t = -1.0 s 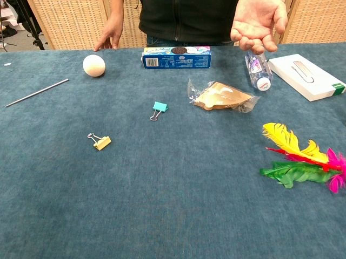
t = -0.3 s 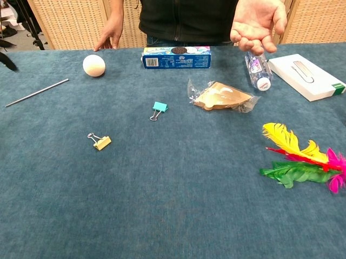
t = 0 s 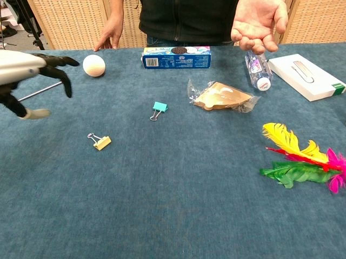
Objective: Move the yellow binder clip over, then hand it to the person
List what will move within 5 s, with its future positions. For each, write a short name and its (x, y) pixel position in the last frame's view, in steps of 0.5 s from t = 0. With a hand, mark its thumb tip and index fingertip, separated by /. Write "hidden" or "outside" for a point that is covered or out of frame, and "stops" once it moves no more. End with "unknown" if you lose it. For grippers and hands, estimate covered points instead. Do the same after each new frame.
yellow binder clip: (101, 142) (101, 142) (101, 142) (101, 141) (102, 138) (134, 137) (181, 146) (209, 161) (215, 164) stops
left robot hand: (49, 113)/(70, 97) (89, 141)/(108, 125) (98, 147)/(114, 132) (99, 151)/(114, 136) (100, 146)/(112, 136) (130, 145)/(144, 136) (175, 148)/(206, 133) (202, 146)/(271, 114) (179, 129)/(251, 73) (105, 97)/(160, 13) outside

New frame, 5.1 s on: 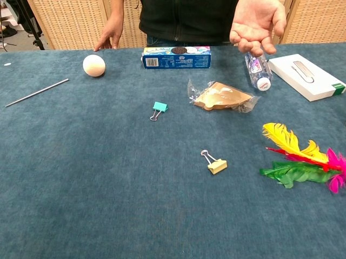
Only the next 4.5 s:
yellow binder clip: (215, 164) (215, 164) (215, 164) (215, 164) (215, 163) (214, 160) (219, 127) (235, 73) (270, 28) (260, 35)
right robot hand: outside (345, 116)/(318, 66) (248, 165)/(218, 124) (218, 171)/(200, 142) (215, 172)/(205, 155) (215, 168)/(210, 157) (220, 137)/(215, 124) (237, 85)/(230, 69) (273, 34)/(271, 19) (281, 34)/(276, 0)

